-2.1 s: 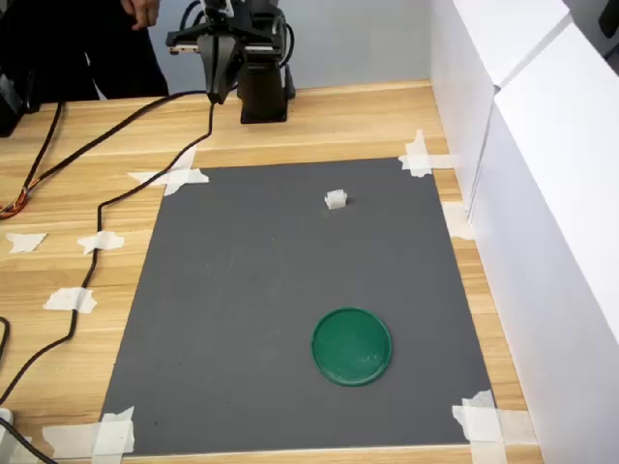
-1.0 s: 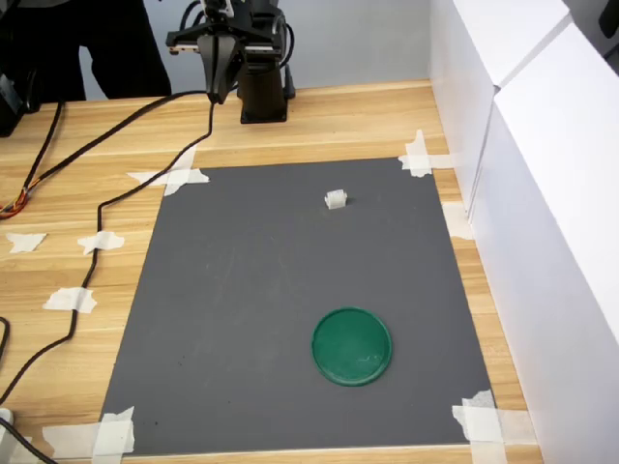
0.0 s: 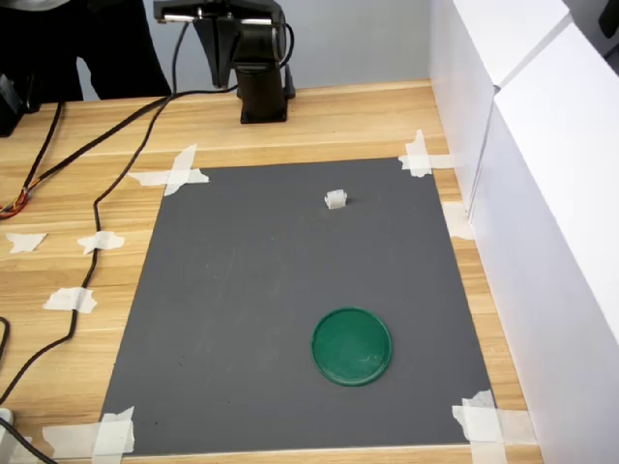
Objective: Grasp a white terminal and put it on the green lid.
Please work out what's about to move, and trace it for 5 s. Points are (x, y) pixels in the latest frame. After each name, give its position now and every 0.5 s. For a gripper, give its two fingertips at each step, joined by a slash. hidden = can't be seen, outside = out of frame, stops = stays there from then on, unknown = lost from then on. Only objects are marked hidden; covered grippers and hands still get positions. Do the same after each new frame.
gripper: (221, 89)/(221, 89) (227, 78)/(227, 78) (256, 89)/(224, 95) (278, 107)/(225, 116) (289, 120)/(236, 130) (329, 130)/(274, 148) (354, 165)/(300, 178) (361, 177)/(312, 189) (353, 185)/(307, 196) (354, 191)/(309, 203) (355, 194)/(311, 206)

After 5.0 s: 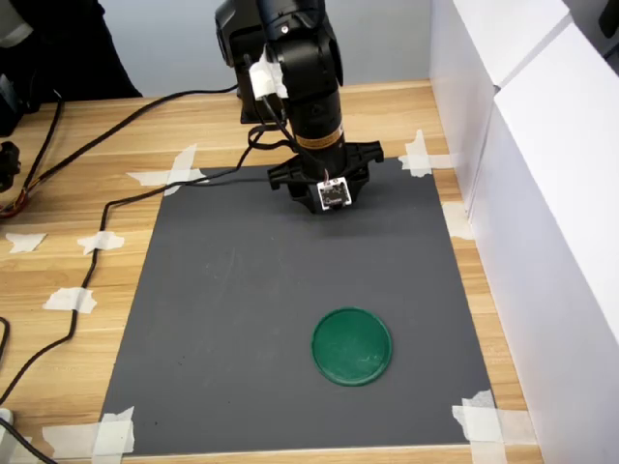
white terminal: hidden hidden (335, 209) (331, 239) hidden hidden hidden (343, 336) stops
gripper: (355, 194)/(311, 206) (345, 198)/(322, 204) (353, 198)/(329, 206) (343, 251)/(315, 260) (358, 323)/(329, 333) (363, 329)/(334, 339) (365, 333)/(321, 348) (370, 311)/(320, 328) (305, 258)/(275, 264) (204, 186)/(203, 186) (217, 115)/(217, 115)

